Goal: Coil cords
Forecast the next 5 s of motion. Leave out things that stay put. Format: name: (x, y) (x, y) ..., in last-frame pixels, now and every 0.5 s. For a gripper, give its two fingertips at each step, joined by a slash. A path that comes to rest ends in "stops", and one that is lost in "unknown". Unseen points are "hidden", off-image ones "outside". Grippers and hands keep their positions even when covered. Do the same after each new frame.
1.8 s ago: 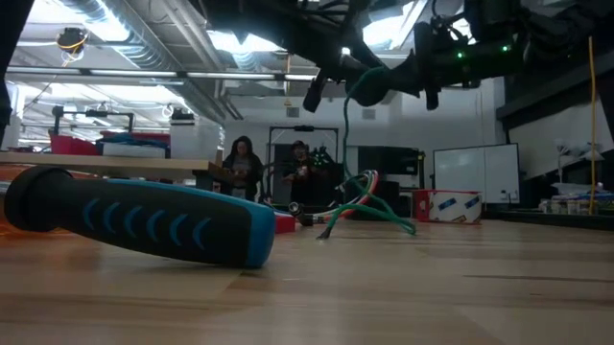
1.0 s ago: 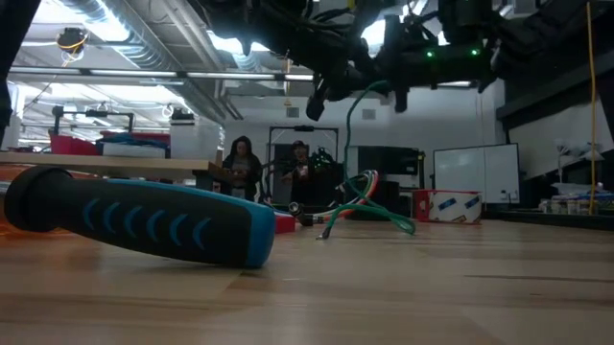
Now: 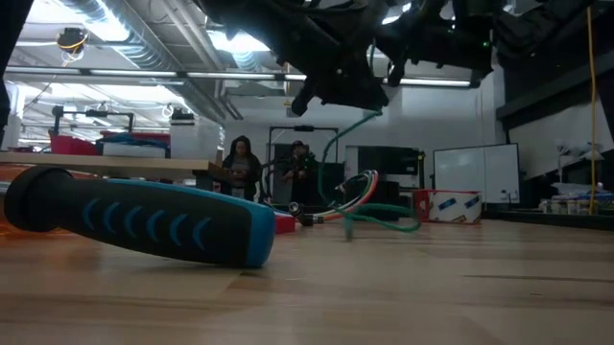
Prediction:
green cord: (349, 179) (364, 177) (371, 176) (372, 181) (374, 185) (383, 185) (391, 184) (391, 183) (398, 172) (431, 140) (401, 153)
black spool: (345, 34) (350, 21) (362, 12) (395, 43) (406, 107) (387, 122) (361, 104) (342, 87) (340, 53) (340, 40) (341, 33)
robot's left gripper: (382, 109)/(387, 106) (385, 107)/(391, 102) (380, 113)/(380, 112) (373, 118)/(373, 118) (354, 122)/(354, 122) (371, 102)/(371, 102) (389, 81)/(389, 80) (378, 86)/(378, 86) (379, 86)/(380, 86) (379, 95)/(384, 91) (377, 106)/(382, 103)
robot's right gripper: (359, 31)/(359, 31) (364, 20)/(364, 20) (377, 8)/(377, 8) (406, 27)/(406, 27) (407, 117)/(407, 117) (391, 125)/(391, 125) (366, 99)/(366, 99) (350, 80)/(350, 80) (348, 56)/(348, 56) (348, 44)/(348, 44) (349, 37)/(349, 37)

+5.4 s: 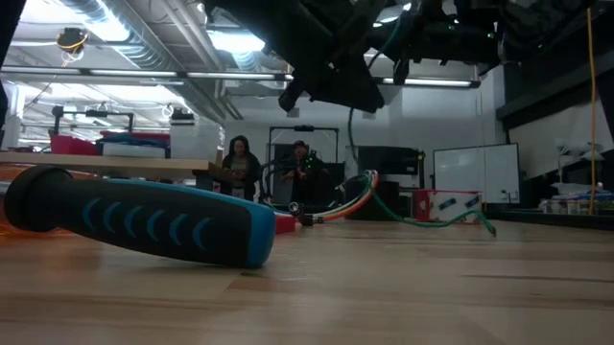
green cord: (392, 165) (402, 163) (412, 160) (413, 161) (400, 167) (361, 167) (352, 171) (357, 173) (364, 175) (354, 172) (348, 162)
black spool: (347, 23) (351, 19) (354, 14) (358, 11) (366, 8) (386, 60) (397, 106) (396, 121) (393, 129) (399, 152) (403, 162)
robot's left gripper: (376, 110)/(381, 107) (371, 112)/(382, 106) (391, 106)/(403, 100) (394, 112)/(397, 110) (366, 146)/(366, 146) (319, 161)/(319, 161) (310, 149)/(310, 149) (339, 138)/(339, 138) (339, 137)/(339, 137) (315, 143)/(315, 143) (319, 102)/(319, 102)
robot's right gripper: (359, 35)/(359, 35) (368, 25)/(368, 25) (369, 18)/(369, 18) (369, 16)/(369, 16) (375, 8)/(375, 8) (387, 51)/(387, 51) (398, 109)/(398, 109) (392, 111)/(392, 111) (383, 109)/(383, 109) (398, 145)/(398, 145) (406, 156)/(406, 156)

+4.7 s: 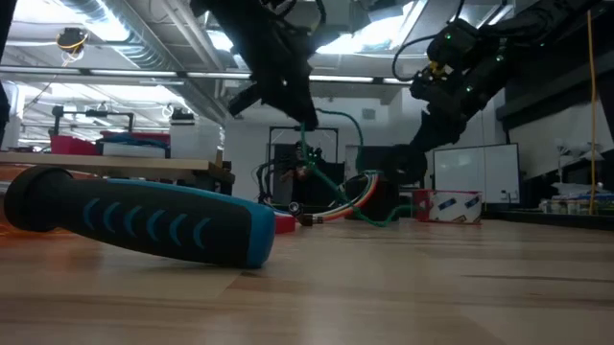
green cord: (345, 171) (350, 157) (361, 145) (376, 125) (369, 135) (376, 146) (375, 150) (386, 151) (397, 148) (399, 155) (402, 159)
black spool: (404, 165) (403, 160) (395, 154) (359, 126) (341, 85) (340, 61) (342, 37) (341, 38) (339, 54) (336, 53) (332, 51)
robot's left gripper: (314, 127)/(314, 127) (329, 91)/(329, 91) (352, 55)/(352, 55) (364, 34)/(364, 34) (357, 57)/(357, 57) (365, 89)/(365, 89) (361, 117)/(361, 116) (381, 111)/(381, 111) (393, 95)/(393, 95) (390, 132)/(390, 132) (402, 132)/(402, 132)
robot's right gripper: (405, 156)/(405, 156) (405, 154)/(405, 154) (402, 151)/(402, 151) (364, 124)/(364, 124) (349, 85)/(349, 85) (348, 64)/(348, 64) (351, 39)/(351, 39) (350, 37)/(350, 37) (341, 56)/(341, 56) (338, 50)/(338, 50) (337, 44)/(337, 44)

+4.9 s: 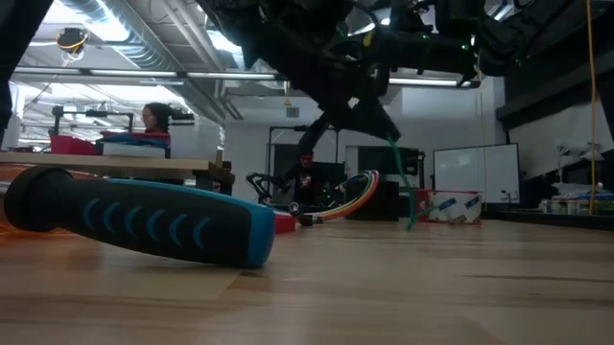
green cord: (400, 161) (408, 153) (406, 157) (405, 157) (403, 157) (401, 157) (391, 142) (369, 128) (350, 128) (353, 139) (301, 149)
black spool: (332, 48) (331, 62) (328, 68) (326, 70) (325, 72) (324, 73) (325, 78) (328, 84) (329, 80) (325, 58) (337, 30)
robot's left gripper: (398, 140)/(398, 140) (406, 112)/(406, 112) (401, 116)/(401, 116) (400, 118)/(400, 118) (398, 118)/(398, 118) (401, 115)/(401, 115) (395, 90)/(395, 90) (361, 56)/(361, 56) (355, 37)/(355, 37) (357, 65)/(357, 65) (292, 92)/(292, 92)
robot's right gripper: (337, 43)/(337, 43) (336, 62)/(336, 62) (334, 69)/(334, 69) (336, 84)/(336, 84) (336, 82)/(336, 82) (334, 76)/(334, 76) (335, 82)/(335, 82) (336, 83)/(336, 83) (336, 87)/(336, 87) (334, 59)/(334, 59) (342, 40)/(342, 40)

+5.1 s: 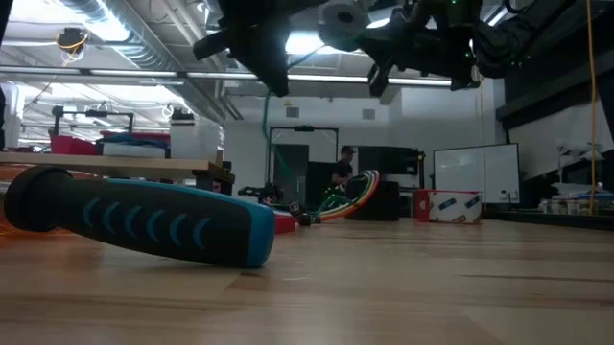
green cord: (292, 150) (288, 159) (313, 169) (341, 163) (355, 153) (346, 150) (342, 147) (348, 147) (363, 143) (359, 138) (355, 134)
black spool: (342, 25) (369, 63) (356, 133) (345, 140) (328, 107) (324, 79) (324, 51) (325, 39) (325, 29) (328, 25) (330, 22)
robot's left gripper: (284, 95)/(284, 95) (270, 105)/(270, 105) (296, 107)/(296, 107) (325, 100)/(325, 100) (352, 101)/(352, 101) (345, 99)/(345, 99) (343, 93)/(346, 93) (345, 99)/(348, 99) (346, 117)/(349, 116) (344, 123)/(346, 122) (319, 113)/(320, 113)
robot's right gripper: (347, 34)/(347, 34) (370, 65)/(370, 65) (361, 140)/(361, 140) (352, 137)/(352, 137) (337, 101)/(337, 101) (335, 90)/(335, 90) (332, 56)/(332, 56) (333, 40)/(333, 40) (334, 30)/(334, 30) stops

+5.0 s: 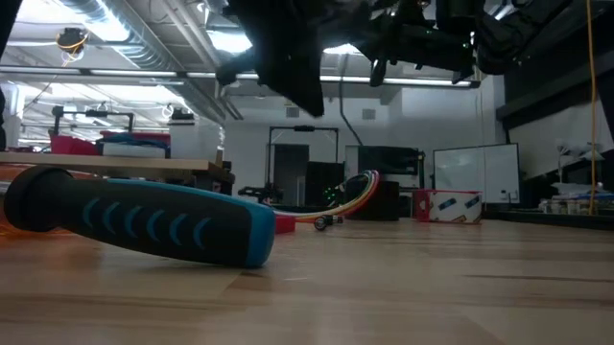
green cord: (355, 134) (351, 121) (336, 111) (406, 128) (344, 108) (413, 127) (417, 130) (402, 132) (390, 132) (389, 131) (383, 129)
black spool: (330, 22) (332, 21) (334, 14) (345, 3) (349, 1) (357, 0) (363, 0) (362, 0) (353, 0) stops
robot's left gripper: (319, 113)/(320, 113) (297, 12)/(299, 11) (321, 76)/(341, 70) (335, 101)/(350, 99) (342, 93)/(349, 92) (308, 97)/(308, 97) (322, 123)/(322, 123) (347, 135)/(347, 135) (366, 105)/(368, 103) (361, 108)/(368, 100) (351, 111)/(358, 107)
robot's right gripper: (338, 30)/(338, 30) (338, 29)/(338, 29) (341, 16)/(341, 16) outside outside outside outside outside outside outside outside

